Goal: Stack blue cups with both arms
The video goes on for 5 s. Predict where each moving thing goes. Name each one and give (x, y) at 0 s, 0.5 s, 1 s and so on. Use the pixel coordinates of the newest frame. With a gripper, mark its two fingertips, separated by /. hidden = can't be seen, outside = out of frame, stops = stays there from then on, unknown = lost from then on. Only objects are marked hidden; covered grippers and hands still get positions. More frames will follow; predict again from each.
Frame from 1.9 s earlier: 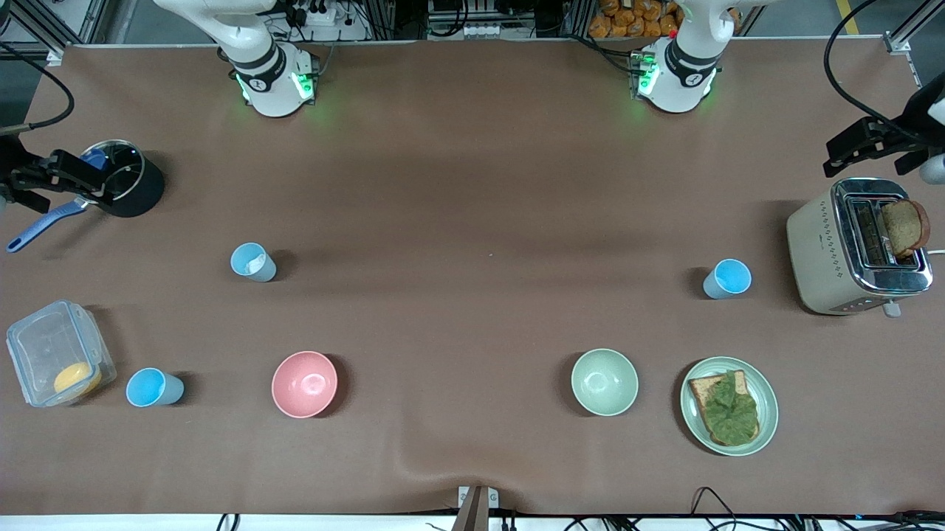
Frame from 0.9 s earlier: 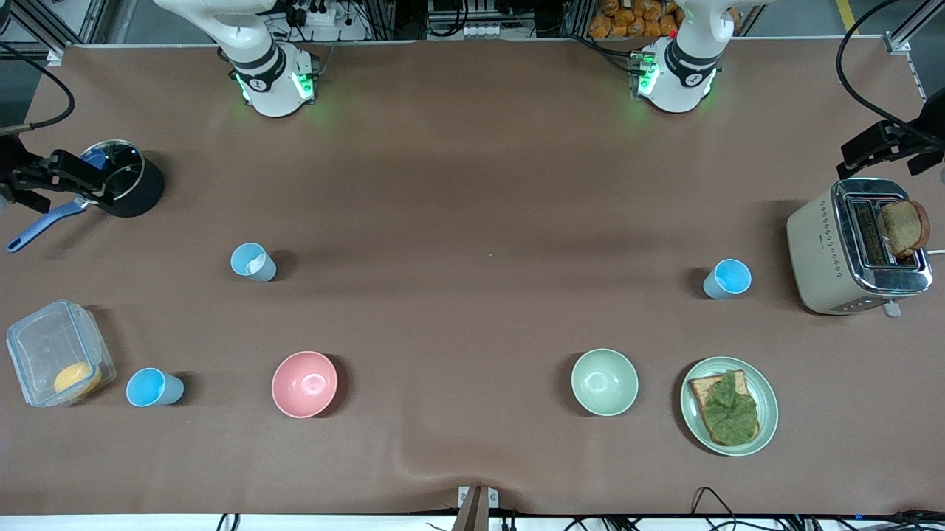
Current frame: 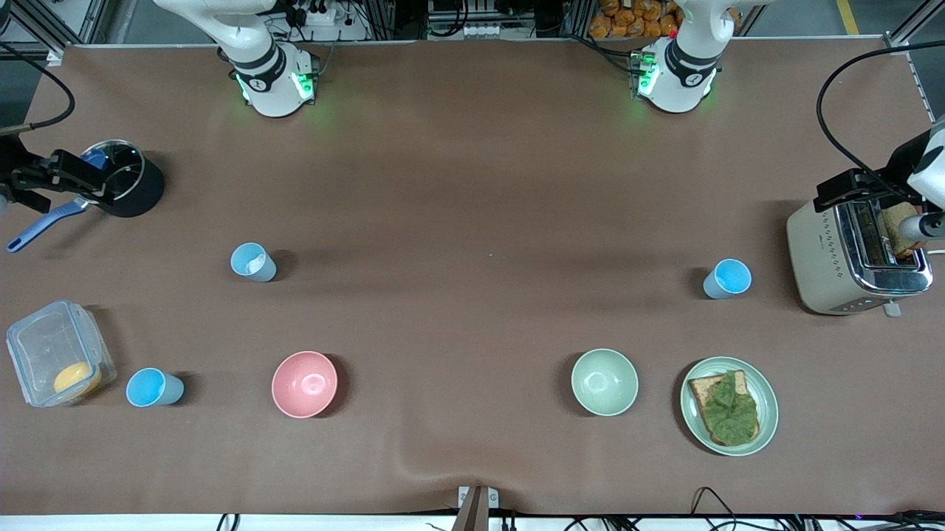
pale blue cup: (253, 263) (253, 263) (253, 263) (253, 263) (253, 263) (253, 263) (253, 263) (253, 263) (254, 263) (256, 263) (272, 262)
bright blue cup: (727, 279) (727, 279) (727, 279) (727, 279) (727, 279) (730, 280) (739, 285) (749, 290) (752, 293) (749, 295) (742, 294)
robot's left gripper: (818, 207)/(878, 203) (801, 230)/(856, 225) (790, 254)/(838, 248) (750, 269)/(791, 263) (736, 275)/(774, 270) (731, 280)/(756, 277) (743, 285)/(745, 285) (760, 291)/(762, 290) (771, 292)/(773, 292) (767, 293)/(768, 293) (759, 292)/(760, 291)
robot's right gripper: (51, 207)/(110, 201) (51, 206)/(110, 200) (50, 205)/(109, 200) (50, 205)/(109, 199) (48, 204)/(107, 199) (72, 206)/(129, 199) (164, 260)/(212, 251) (214, 287)/(255, 279) (242, 266)/(279, 260) (259, 262)/(283, 259) (269, 269)/(271, 268)

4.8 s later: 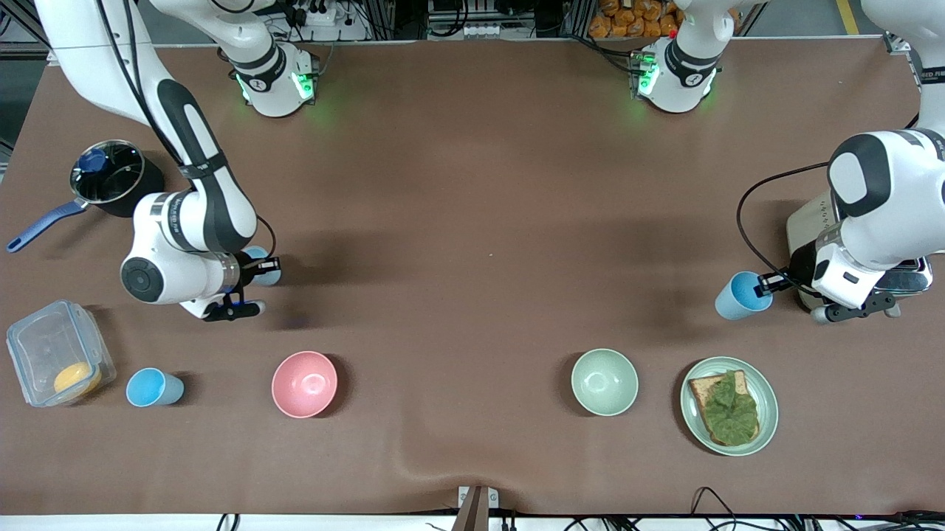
pale blue cup: (258, 265) (297, 256) (351, 249) (422, 245) (470, 244) stops
bright blue cup: (743, 295) (741, 293) (739, 291) (737, 290) (736, 288) (738, 289) (718, 288) (684, 285) (649, 281) (585, 261) (523, 247)
robot's left gripper: (760, 293)/(761, 293) (760, 290)/(761, 290) (756, 290)/(757, 290) (756, 290)/(757, 289) (752, 285)/(753, 284) (756, 286)/(757, 285) (735, 284)/(736, 284) (690, 279)/(691, 279) (653, 273)/(654, 273) (600, 259)/(602, 259) (518, 237)/(519, 237)
robot's right gripper: (269, 265)/(275, 264) (286, 265)/(288, 265) (384, 239)/(386, 239) (456, 238)/(458, 239) (481, 241)/(483, 242) (473, 236)/(496, 247) (388, 252)/(431, 260) (287, 259)/(338, 255) (166, 235)/(222, 226) (93, 237)/(152, 231) (84, 203)/(145, 199)

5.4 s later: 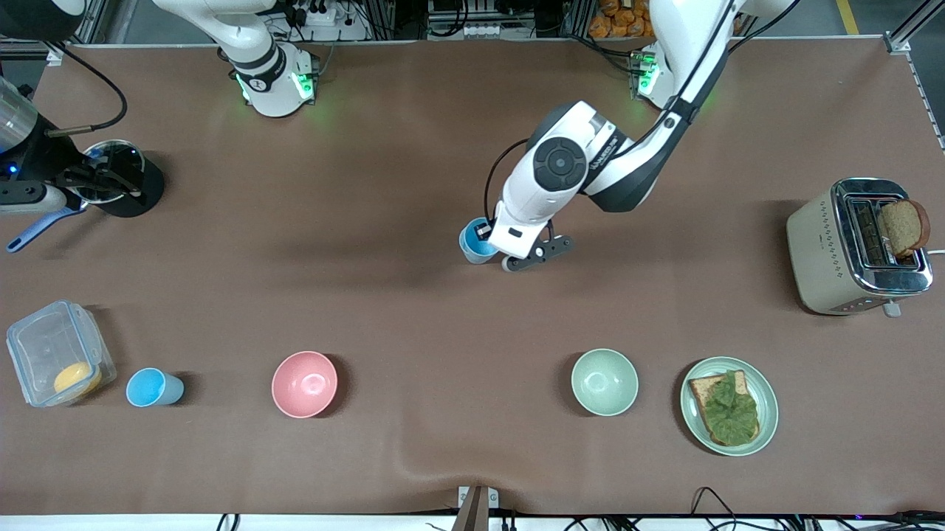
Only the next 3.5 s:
robot's left gripper: (497, 235)/(498, 234) (488, 225)/(489, 224) (490, 226)/(492, 225) (490, 243)/(521, 229) (621, 279)/(666, 256) (706, 229)/(761, 212) (795, 181)/(857, 173) (797, 170)/(862, 170)

